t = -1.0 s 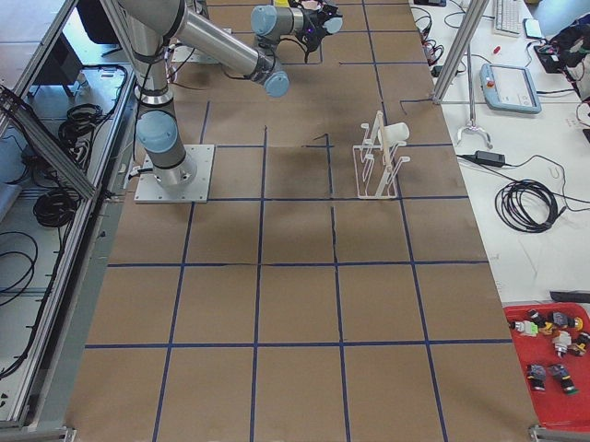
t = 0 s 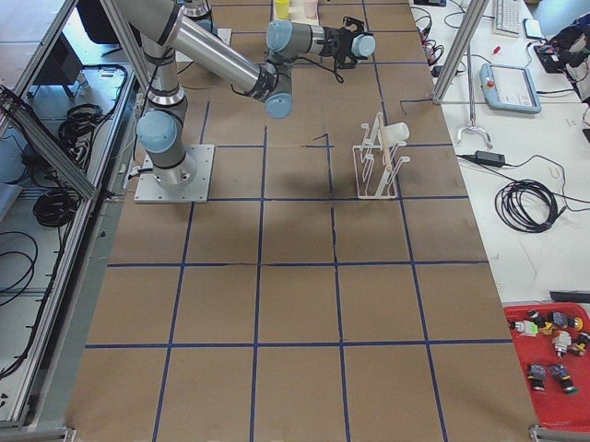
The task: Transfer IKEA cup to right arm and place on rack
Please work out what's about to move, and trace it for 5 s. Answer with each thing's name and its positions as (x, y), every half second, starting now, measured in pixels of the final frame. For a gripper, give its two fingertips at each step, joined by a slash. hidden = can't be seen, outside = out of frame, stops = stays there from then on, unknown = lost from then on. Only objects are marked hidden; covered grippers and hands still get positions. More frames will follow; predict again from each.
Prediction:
light blue cup: (364, 46) (382, 76) (400, 106) (406, 122) (411, 136) (416, 150) (411, 156) (406, 161) (401, 167) stops
robot's right gripper: (371, 37)/(367, 57) (390, 61)/(388, 83) (408, 95)/(409, 114) (424, 116)/(427, 133) (427, 131)/(429, 147) (425, 138)/(428, 155) (419, 140)/(422, 158) (420, 132)/(424, 155) (421, 115)/(425, 139) (407, 89)/(411, 114) (389, 72)/(393, 95)

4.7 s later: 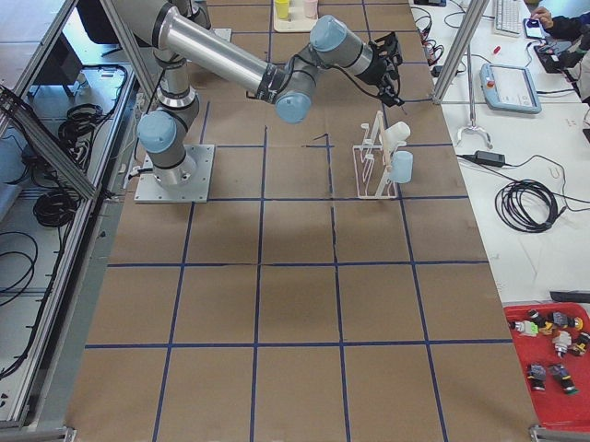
robot's right gripper: (398, 79)/(402, 103) (376, 64)/(378, 87) (350, 62)/(350, 84) (335, 59)/(334, 80) (324, 47)/(325, 66) (310, 45)/(312, 63) (309, 49)/(309, 68) stops

